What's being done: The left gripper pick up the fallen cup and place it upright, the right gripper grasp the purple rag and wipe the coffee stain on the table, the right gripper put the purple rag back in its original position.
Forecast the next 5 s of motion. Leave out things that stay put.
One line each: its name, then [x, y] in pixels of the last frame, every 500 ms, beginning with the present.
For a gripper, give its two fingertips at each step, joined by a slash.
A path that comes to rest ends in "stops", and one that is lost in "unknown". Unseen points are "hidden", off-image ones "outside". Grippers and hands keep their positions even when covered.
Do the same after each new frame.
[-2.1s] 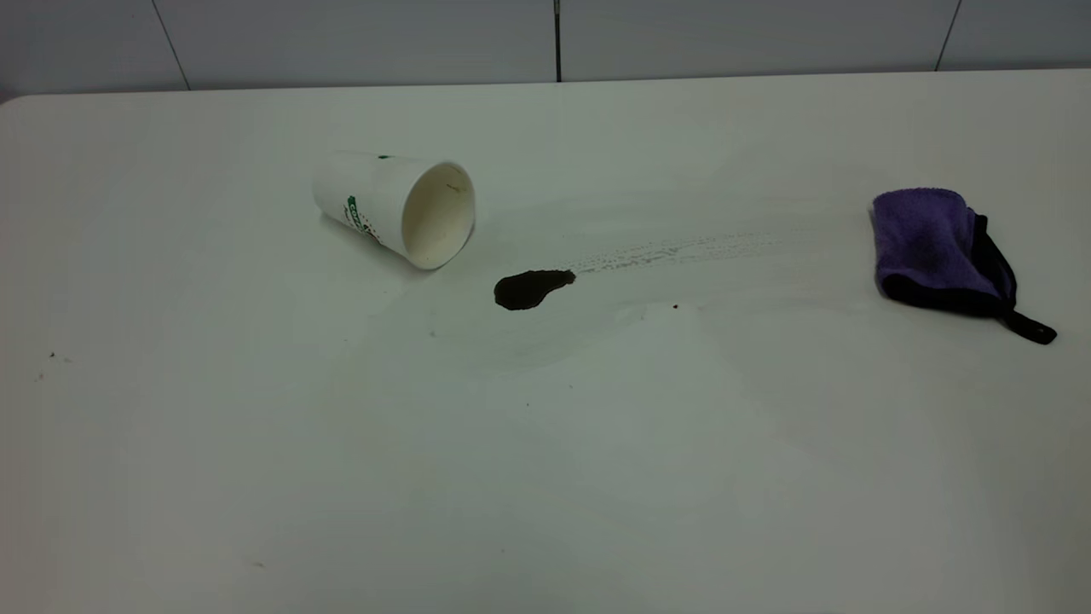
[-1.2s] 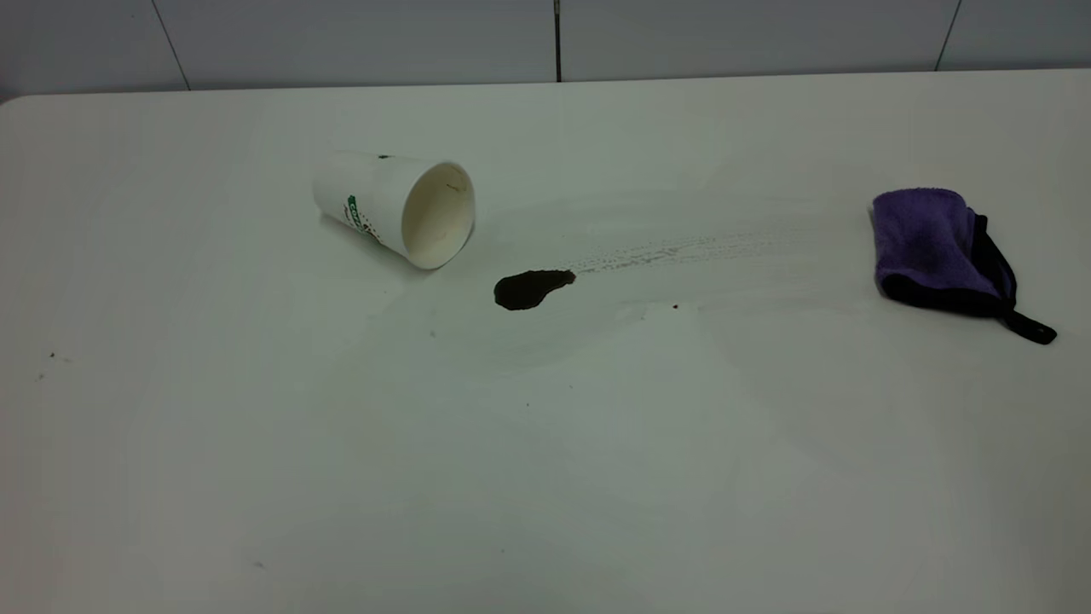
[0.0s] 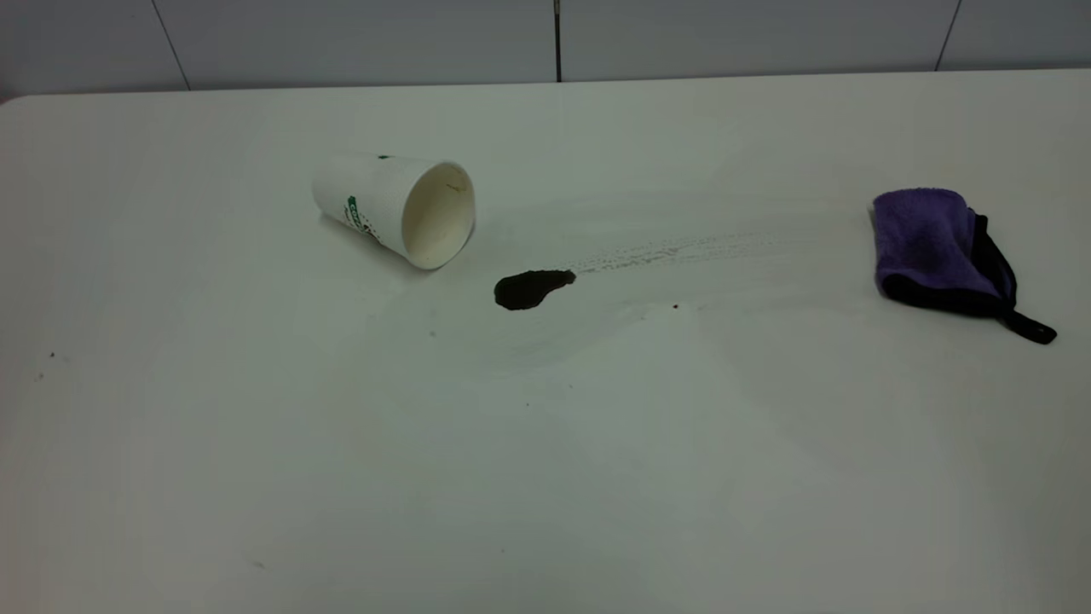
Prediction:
white paper coffee cup: [395, 208] [395, 208] [395, 208] [395, 208] [385, 194] [344, 137] [318, 110] [338, 163] stops
robot's left gripper: outside outside [239, 70]/[332, 134] [376, 123]/[436, 190] [369, 122]/[400, 172] [312, 31]/[313, 32] [249, 45]/[250, 45] [264, 128]/[270, 127] [222, 95]/[292, 87] outside outside

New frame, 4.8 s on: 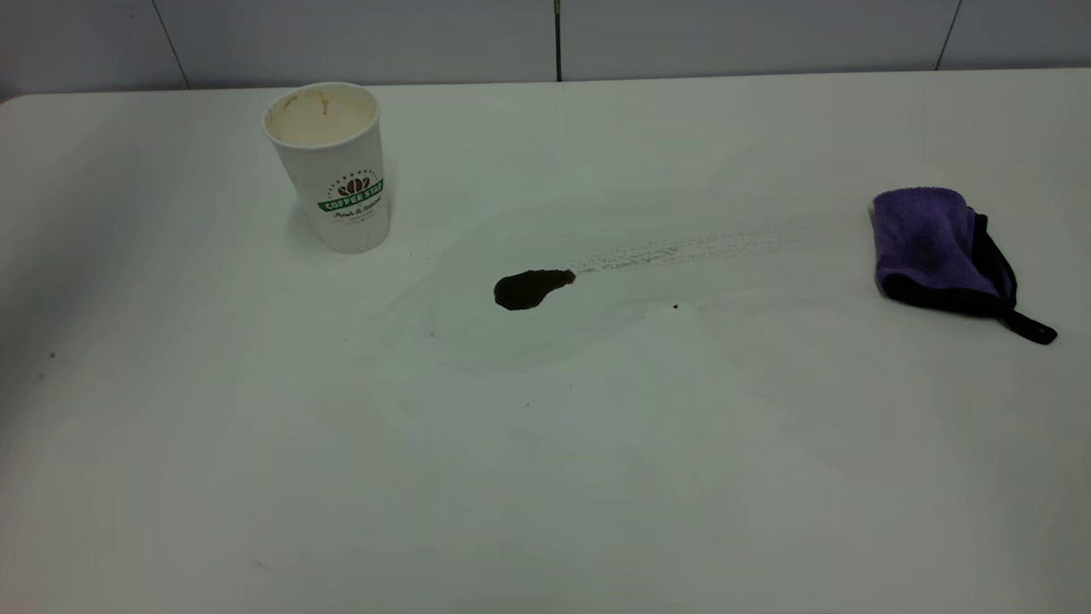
robot's right gripper: outside outside outside outside outside outside outside outside outside [998, 141]/outside [870, 252]/[945, 250]

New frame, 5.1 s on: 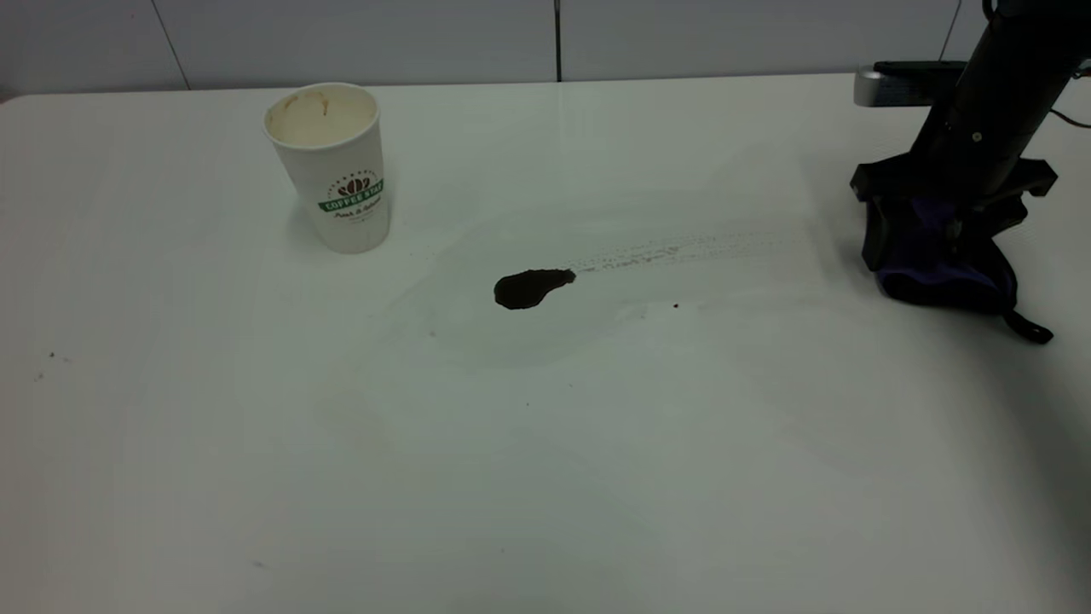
purple rag with black trim: [943, 256] [949, 257] [949, 258] [934, 256] [764, 251] [598, 264] [503, 296] [523, 281] [638, 270] [484, 311] [507, 255]
robot's right gripper: [871, 258]/[945, 255] [903, 224]/[977, 215] [921, 259]/[985, 250] [925, 263]/[938, 262] [751, 242]/[760, 240] [590, 261]/[598, 258] [475, 319]/[484, 316] [501, 270]/[510, 268] [650, 271]/[659, 269] [453, 316]/[462, 312] [555, 260]/[563, 259]

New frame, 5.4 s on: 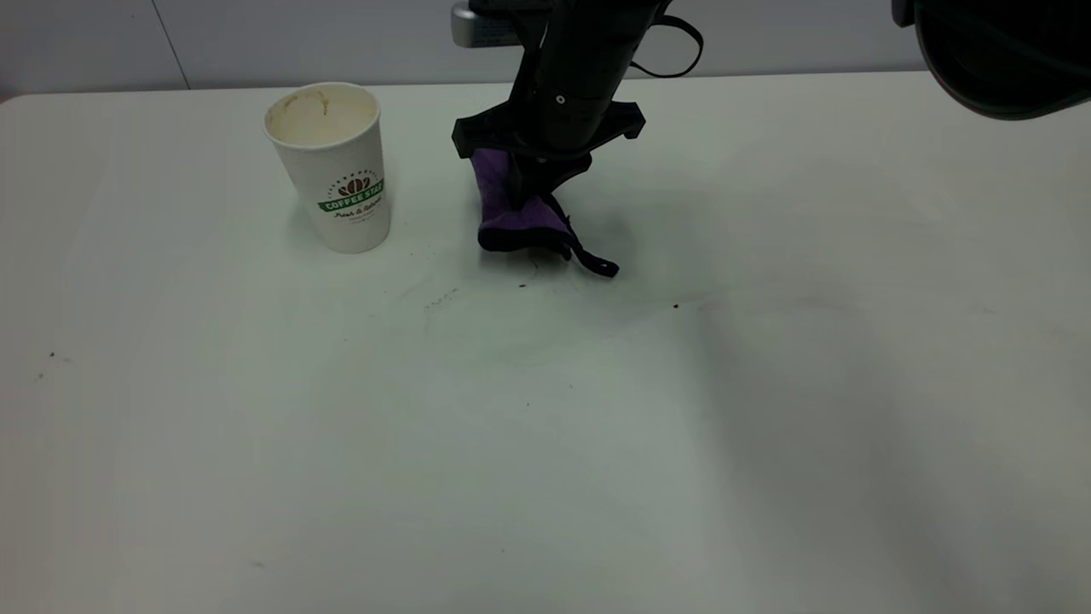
purple rag with black trim: [525, 210] [513, 235] [586, 238] [659, 240] [725, 235] [787, 228] [850, 220] [875, 217] stops
robot's right gripper: [516, 194]/[525, 193] [493, 224]/[501, 223] [431, 324]/[440, 322] [583, 277]/[592, 276] [827, 235]/[837, 235] [841, 164]/[897, 160] outside outside outside stops

